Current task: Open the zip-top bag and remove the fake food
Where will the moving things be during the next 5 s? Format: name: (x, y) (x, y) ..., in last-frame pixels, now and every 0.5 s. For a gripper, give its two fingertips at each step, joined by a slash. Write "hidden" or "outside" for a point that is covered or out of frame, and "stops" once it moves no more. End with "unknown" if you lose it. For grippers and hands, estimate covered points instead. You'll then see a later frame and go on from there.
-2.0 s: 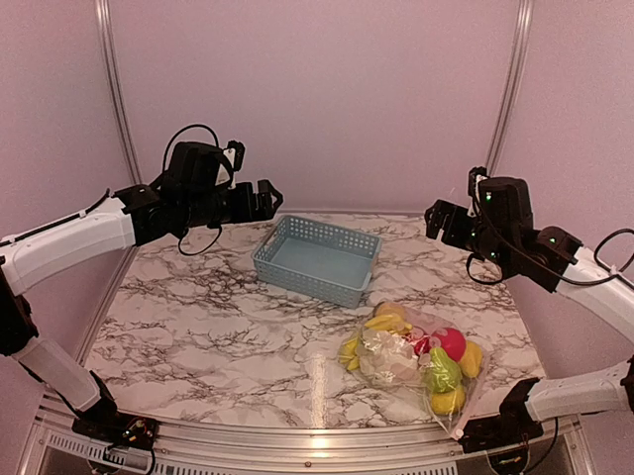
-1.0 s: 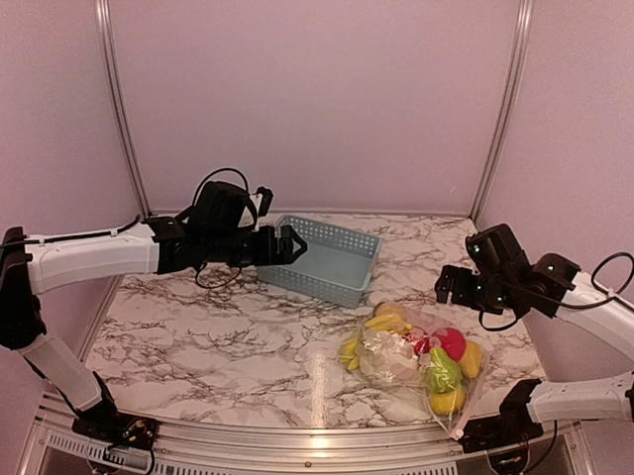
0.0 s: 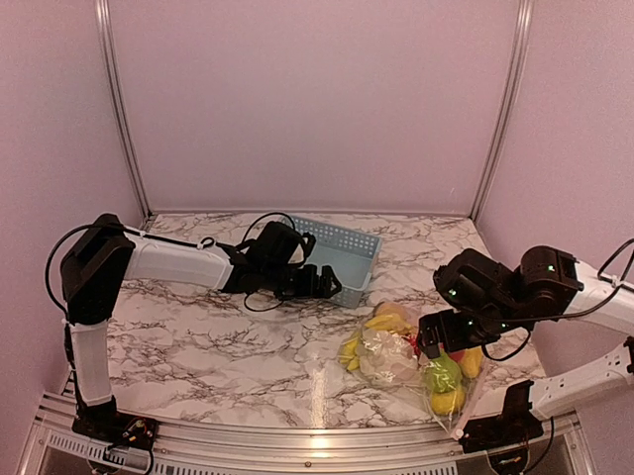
clear zip-top bag of fake food: (416, 360) (416, 360) (409, 360) (378, 340) (358, 327) (358, 327) (358, 327) (354, 323) (346, 302) (335, 264) (326, 261)
light blue perforated basket: (317, 259) (329, 250) (332, 242) stops
robot's left gripper: (308, 291)/(340, 289) (337, 271)/(367, 268) (335, 258)/(365, 256) (269, 230)/(301, 223) (276, 256)/(307, 252) (297, 265)/(328, 264) (301, 264)/(332, 263) (307, 266)/(337, 272) (298, 264)/(328, 282) (289, 193)/(316, 216) (305, 173)/(316, 202)
robot's right gripper: (417, 343)/(460, 333) (414, 364)/(455, 352) (393, 383)/(431, 368) (335, 338)/(373, 329) (351, 292)/(391, 290) (414, 325)/(440, 336) (414, 333)/(428, 349) (419, 321)/(420, 323) (404, 271)/(404, 271) (368, 209)/(368, 209) (335, 205)/(335, 205)

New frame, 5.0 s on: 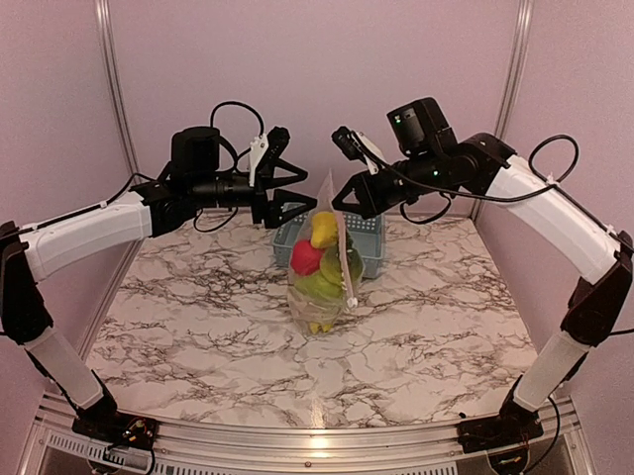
clear zip-top bag of fake food: (325, 261) (325, 263) (321, 265) (319, 269) (314, 270) (315, 265) (313, 260) (313, 258) (313, 256) (313, 255) (311, 248)
robot's left gripper: (304, 175)/(314, 203) (300, 172)/(301, 199) (306, 183)/(303, 206) (305, 198)/(305, 198) (302, 204)/(302, 204) (296, 191)/(296, 191) (295, 191)/(295, 191) (295, 189)/(295, 189) (295, 188)/(295, 188) (295, 188)/(295, 188) (296, 175)/(296, 175)
robot's right gripper: (334, 205)/(334, 205) (326, 210)/(326, 210) (317, 218)/(317, 218) (320, 218)/(320, 218) (327, 236)/(360, 209) (362, 268)/(380, 254) (379, 278)/(394, 267) (379, 280)/(392, 271) (381, 276)/(393, 268) (380, 277)/(385, 274) (370, 262)/(371, 262)

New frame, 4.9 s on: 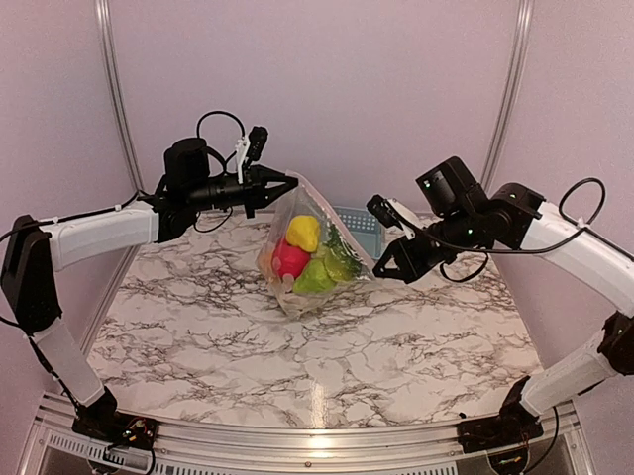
clear zip-top bag of fake food: (311, 249) (311, 244) (303, 274) (294, 271) stops
robot's left gripper: (295, 181)/(295, 181) (292, 168)/(295, 172) (278, 145)/(285, 162) (309, 200)/(314, 217) (315, 217)/(319, 230) (321, 226)/(321, 226) stops
robot's right gripper: (375, 272)/(376, 272) (366, 241)/(367, 240) (370, 237)/(371, 236) (347, 230)/(348, 229) (343, 227)/(345, 226) (344, 230)/(349, 226) (376, 236)/(402, 217) (368, 238)/(387, 216) (353, 243)/(368, 222) (346, 232)/(355, 219) (344, 223)/(344, 223)

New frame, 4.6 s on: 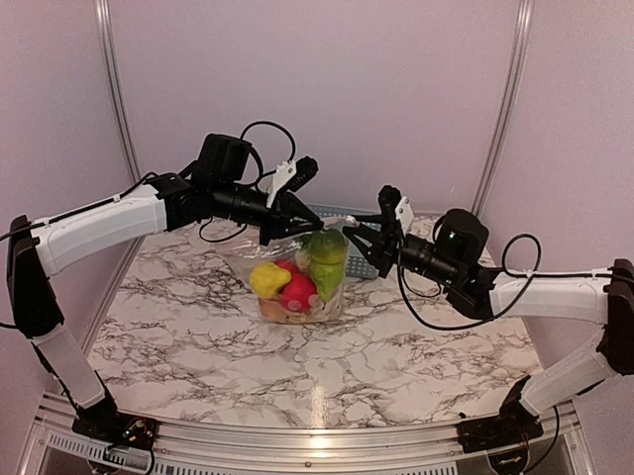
clear zip-top bag of fake food: (294, 270) (292, 272) (290, 273) (287, 274) (286, 274) (288, 274) (293, 273) (305, 271) (318, 267) (326, 263) (335, 258)
robot's left gripper: (321, 225)/(321, 226) (319, 212)/(322, 229) (331, 199)/(333, 216) (331, 207)/(332, 222) (331, 213)/(331, 226) (332, 220)/(332, 224) (334, 220)/(335, 224) (323, 221)/(324, 224) (306, 226)/(307, 229) (292, 230)/(293, 234) (280, 231)/(281, 235)
robot's right gripper: (345, 229)/(351, 221) (343, 223)/(343, 223) (330, 227)/(330, 227) (326, 228)/(326, 228) (325, 228)/(325, 228) (326, 229)/(326, 229) (338, 227)/(338, 227) (353, 222)/(353, 222) (371, 215)/(371, 215) (380, 207)/(380, 207) (390, 202)/(390, 202)

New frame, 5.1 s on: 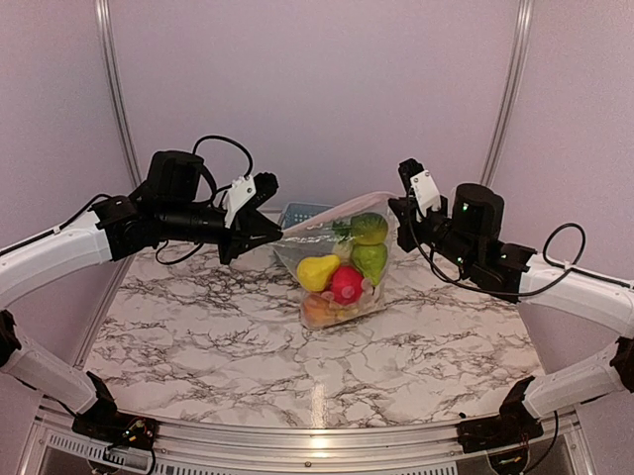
clear zip-top bag of fake food: (335, 258) (332, 259) (330, 260) (329, 263) (326, 264) (326, 264) (359, 268) (417, 274) (417, 277) (413, 281) (409, 284)
robot's left gripper: (278, 231)/(279, 235) (274, 232)/(275, 236) (269, 230)/(273, 242) (274, 199)/(281, 217) (293, 208)/(298, 221) (305, 224)/(308, 232) (342, 241)/(342, 241) (416, 245)/(416, 245) (407, 243)/(408, 244) stops
robot's right gripper: (391, 201)/(391, 201) (391, 201)/(391, 201) (384, 205)/(384, 205) (374, 207)/(374, 207) (366, 208)/(366, 208) (364, 208)/(364, 208) (384, 206)/(384, 206) (421, 197)/(423, 196) (408, 183)/(432, 179) (406, 199)/(429, 200) (417, 221)/(433, 222)

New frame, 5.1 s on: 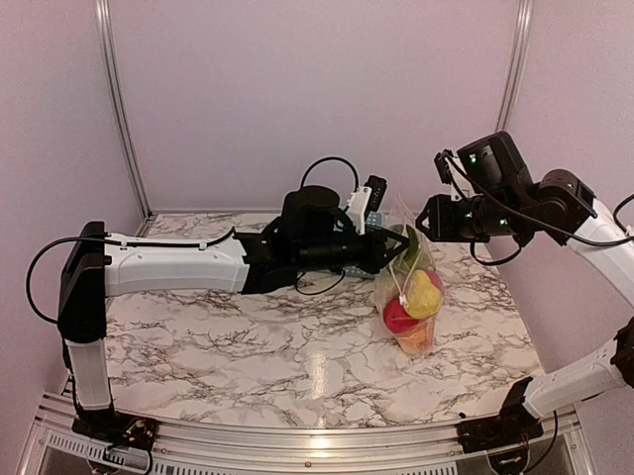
clear zip-top bag of fake food: (409, 284) (411, 280) (433, 265) (428, 278) (422, 276) stops
robot's left gripper: (407, 243)/(408, 244) (406, 239)/(406, 239) (417, 223)/(417, 223) (396, 249)/(398, 249) (345, 235)/(361, 235) (307, 207)/(332, 205) (298, 231)/(323, 227) (291, 230)/(314, 224) (281, 236)/(305, 231) (301, 220)/(324, 215) (292, 239)/(315, 233)
robot's right gripper: (416, 223)/(432, 225) (430, 222)/(430, 222) (472, 193)/(472, 193) (435, 210)/(435, 210) (420, 212)/(420, 212) stops

